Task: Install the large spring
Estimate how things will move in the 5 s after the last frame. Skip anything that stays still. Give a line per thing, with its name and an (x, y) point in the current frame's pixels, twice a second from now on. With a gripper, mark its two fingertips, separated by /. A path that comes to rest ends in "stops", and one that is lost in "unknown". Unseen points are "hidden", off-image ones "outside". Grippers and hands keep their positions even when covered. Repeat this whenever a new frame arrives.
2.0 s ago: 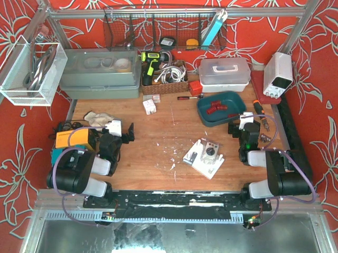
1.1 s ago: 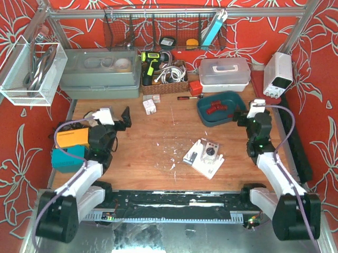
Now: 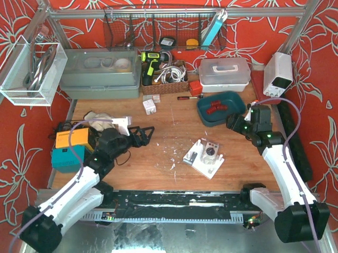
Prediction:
metal bracket with black hub: (210, 152) (210, 152) (210, 152) (210, 152) (210, 152) (210, 153) (210, 153) (217, 146) (241, 135) (251, 131) (253, 133)
robot's left gripper: (139, 127)/(153, 128) (153, 131)/(170, 138) (144, 131)/(163, 137) (144, 130)/(163, 135) (145, 130)/(164, 136) (145, 130)/(164, 136) (145, 130)/(164, 136) (145, 131)/(164, 137) (145, 131)/(164, 137) (162, 137)/(176, 149) (165, 139)/(178, 151)
robot's right gripper: (226, 118)/(241, 125) (225, 114)/(237, 119) (219, 105)/(227, 108) (213, 109)/(220, 113) (217, 124)/(231, 128) (207, 144)/(224, 146) (203, 148)/(220, 149) (208, 142)/(220, 143) (246, 121)/(258, 127) (249, 124)/(261, 129) (247, 123)/(265, 131)

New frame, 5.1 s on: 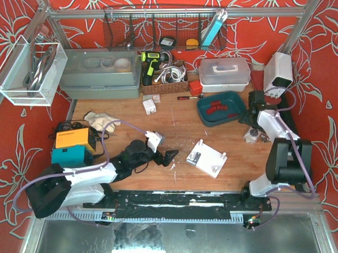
gray T-shaped metal part: (194, 159) (194, 159) (194, 159) (194, 159) (194, 159) (194, 159) (194, 160) (189, 160) (173, 158) (142, 145) hidden
robot's left gripper: (165, 139)/(178, 151) (166, 140)/(179, 148) (173, 154)/(188, 164) (181, 158)/(196, 167) (183, 158)/(198, 166) (183, 157)/(196, 164) (187, 158)/(195, 163) (182, 159)/(190, 164) (164, 163)/(173, 167) (132, 144)/(140, 142) (113, 148)/(121, 143)
robot's right gripper: (245, 121)/(263, 128) (220, 121)/(240, 124) (215, 128)/(234, 130) stops

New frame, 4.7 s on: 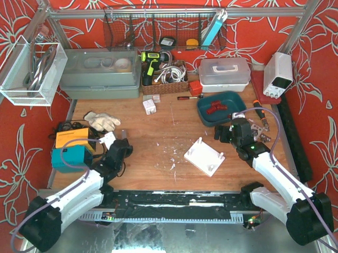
large red spring: (211, 111) (211, 111) (211, 111) (211, 111) (211, 111) (211, 111) (211, 111) (212, 111) (213, 110) (210, 121) (187, 134)
robot's left gripper: (118, 144)/(126, 139) (115, 148)/(122, 142) (111, 141)/(124, 132) (139, 131)/(155, 131) (153, 137)/(169, 144) (154, 135)/(169, 143) (154, 135)/(169, 143) (154, 136)/(170, 143) (153, 134)/(169, 141) (163, 138)/(173, 145) (172, 143)/(179, 153)
robot's right gripper: (216, 127)/(235, 129) (216, 127)/(235, 129) (216, 128)/(235, 130) (214, 111)/(230, 116) (212, 107)/(220, 110) (212, 108)/(219, 112) (210, 109)/(216, 113) (211, 108)/(216, 111) (214, 103)/(219, 105) (207, 117)/(212, 116) (182, 131)/(187, 130)

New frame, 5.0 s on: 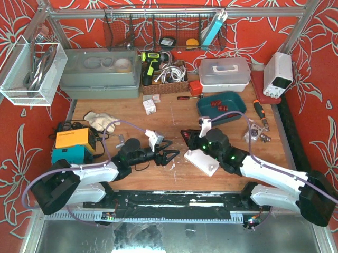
large red spring: (186, 135) (175, 141) (170, 143) (173, 146) (174, 149) (190, 141) (200, 137) (204, 136) (202, 137) (201, 139) (200, 140)
robot's left gripper: (172, 143)/(179, 153) (172, 143)/(178, 152) (170, 146)/(174, 151) (175, 148)/(177, 153) (174, 149)/(177, 154) (167, 140)/(177, 157) (156, 134)/(172, 143) (153, 133)/(169, 139) (153, 133)/(169, 140) (153, 133)/(169, 140) (156, 134)/(171, 143)
robot's right gripper: (181, 132)/(186, 131) (167, 137)/(172, 136) (164, 141)/(168, 140) (169, 144)/(174, 142) (172, 147)/(176, 145) (181, 141)/(187, 139) (204, 134)/(210, 133) (201, 135)/(206, 133) (198, 136)/(204, 134) (196, 135)/(204, 133) (206, 118)/(218, 118)

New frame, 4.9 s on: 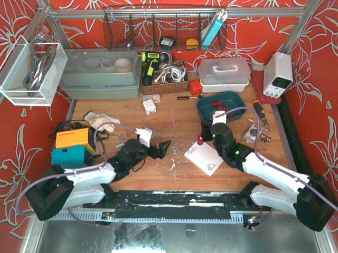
large red spring: (222, 108) hidden hidden hidden (222, 108) (222, 108) hidden (218, 109) (215, 125) (207, 133) (199, 139)
robot's left gripper: (155, 134)/(170, 141) (160, 137)/(174, 148) (161, 138)/(174, 149) (161, 138)/(175, 149) (162, 139)/(175, 149) (162, 139)/(176, 149) (161, 138)/(175, 148) (160, 137)/(174, 146) (159, 136)/(174, 146) (157, 134)/(172, 143) (154, 134)/(170, 141)
robot's right gripper: (202, 122)/(214, 121) (213, 105)/(221, 106) (223, 104)/(230, 109) (223, 105)/(228, 112) (223, 104)/(228, 111) (224, 104)/(227, 109) (224, 97)/(228, 100) (218, 102)/(224, 102) (213, 122)/(218, 120) (201, 133)/(206, 131) (195, 138)/(200, 135)

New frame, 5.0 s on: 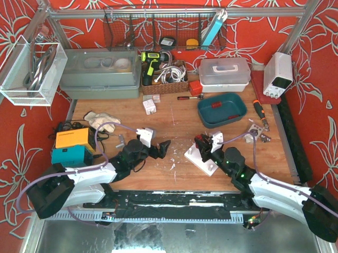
large red spring: (199, 140) (195, 141) (191, 143) (190, 143) (189, 144) (189, 144) (189, 150) stops
robot's left gripper: (154, 134)/(170, 141) (154, 134)/(170, 141) (154, 135)/(170, 142) (154, 135)/(170, 142) (154, 134)/(170, 142) (154, 134)/(170, 142) (154, 134)/(170, 142) (155, 135)/(171, 143) (162, 138)/(175, 148) stops
robot's right gripper: (195, 138)/(200, 135) (187, 144)/(192, 140) (186, 142)/(191, 139) (185, 142)/(190, 139) (183, 142)/(189, 139) (183, 143)/(191, 139) (185, 142)/(192, 138) (187, 124)/(200, 120) (213, 108)/(226, 111) (221, 104)/(227, 110) (218, 101)/(222, 107)

